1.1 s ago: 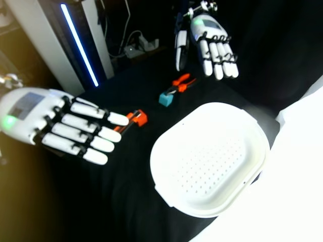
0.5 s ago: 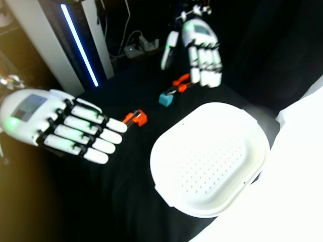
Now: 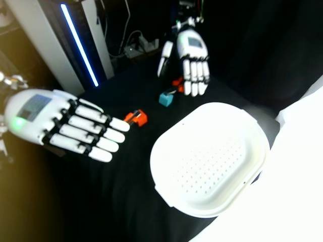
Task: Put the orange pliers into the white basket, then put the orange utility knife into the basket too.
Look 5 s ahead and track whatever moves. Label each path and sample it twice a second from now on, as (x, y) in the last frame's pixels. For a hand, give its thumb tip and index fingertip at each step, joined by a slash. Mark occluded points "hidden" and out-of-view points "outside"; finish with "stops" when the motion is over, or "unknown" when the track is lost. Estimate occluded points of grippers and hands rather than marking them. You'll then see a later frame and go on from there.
orange pliers: (180, 85) (181, 84) (187, 86) (199, 92) (211, 98) (216, 113) (212, 141) stops
orange utility knife: (120, 132) (120, 132) (120, 132) (120, 132) (120, 132) (120, 132) (120, 132) (120, 132) (119, 129) (119, 126) (118, 124)
left robot hand: (103, 111)/(129, 128) (104, 112)/(129, 128) (104, 112)/(129, 128) (105, 112)/(130, 128) (105, 113)/(131, 128) (106, 113)/(132, 128) (106, 113)/(133, 127) (105, 103)/(135, 115) (110, 107)/(136, 115) (115, 110)/(137, 115) (120, 114)/(138, 115)
right robot hand: (159, 76)/(187, 94) (165, 85)/(186, 92) (173, 94)/(191, 95) (185, 102)/(205, 104) (196, 111)/(219, 113) (198, 118)/(227, 129) (184, 122)/(225, 153) (180, 79)/(234, 95) (183, 72)/(234, 81) (187, 65)/(235, 66) (190, 58)/(236, 51)

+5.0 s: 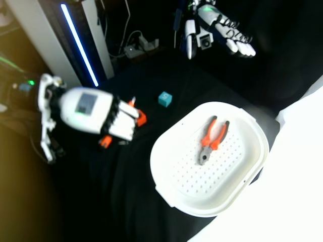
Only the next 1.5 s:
orange utility knife: (118, 124) (143, 119) (183, 144) (196, 169)
left robot hand: (120, 114)/(138, 115) (148, 111)/(170, 109) (190, 123)/(211, 128) (203, 126)/(225, 137)
right robot hand: (190, 58)/(236, 51) (189, 59)/(234, 54) (190, 61)/(234, 57) (191, 63)/(234, 58)

